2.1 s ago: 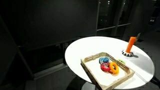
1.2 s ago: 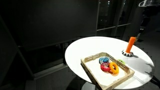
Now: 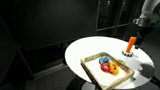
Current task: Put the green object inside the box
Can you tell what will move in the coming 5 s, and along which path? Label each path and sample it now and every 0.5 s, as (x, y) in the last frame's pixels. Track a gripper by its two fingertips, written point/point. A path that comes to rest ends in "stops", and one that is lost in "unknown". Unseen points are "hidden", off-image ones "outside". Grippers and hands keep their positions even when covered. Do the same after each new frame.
green ring: (121, 62) (121, 62) (121, 62) (121, 62) (121, 62) (121, 62) (121, 62) (121, 60) (122, 59) (120, 58) (119, 57)
gripper: (140, 45)/(137, 49) (137, 50)/(134, 55) (129, 55)/(127, 60) (126, 55)/(124, 61) (124, 56)/(122, 61) (123, 57)/(120, 62) (122, 59)/(120, 61) (121, 59)/(121, 61) (122, 58)/(122, 59) (122, 56)/(121, 57) (119, 55)/(119, 56)

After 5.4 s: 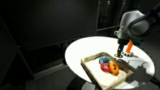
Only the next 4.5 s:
green ring: (118, 56) (115, 57) (112, 58) (109, 59) stops
clear ring with beads: (105, 61) (104, 62) (104, 63) (103, 64) (102, 65) (99, 67) stops
gripper: (119, 56)/(119, 57) (115, 56)/(114, 57) (109, 57)/(109, 58) (109, 56)/(108, 61) (111, 53)/(110, 60) (115, 50)/(115, 57) (121, 49)/(121, 55) (124, 46)/(123, 51) (130, 39)/(127, 43) (137, 33)/(133, 37)

